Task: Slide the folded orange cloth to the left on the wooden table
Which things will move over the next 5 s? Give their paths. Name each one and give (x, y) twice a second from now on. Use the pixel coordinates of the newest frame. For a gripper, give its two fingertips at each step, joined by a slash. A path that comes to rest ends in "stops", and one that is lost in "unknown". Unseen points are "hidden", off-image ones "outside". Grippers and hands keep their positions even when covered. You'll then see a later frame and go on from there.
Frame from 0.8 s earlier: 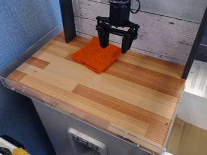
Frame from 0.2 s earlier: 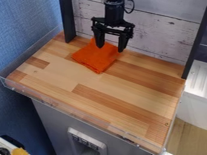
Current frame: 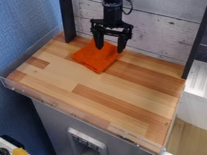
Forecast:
folded orange cloth: (97, 55) (97, 55) (97, 55) (97, 55) (97, 55) (97, 55) (97, 55) (89, 54) (80, 52) (77, 53) (75, 54)
black robot gripper: (99, 49)/(120, 53) (92, 53)/(111, 56) (94, 53)/(106, 55) (95, 53)/(100, 54) (98, 58)/(101, 59) (99, 63)/(102, 64) (98, 63)/(101, 63) (87, 62)/(90, 63) (77, 60)/(80, 60) (77, 55)/(87, 58) (76, 53)/(91, 57)

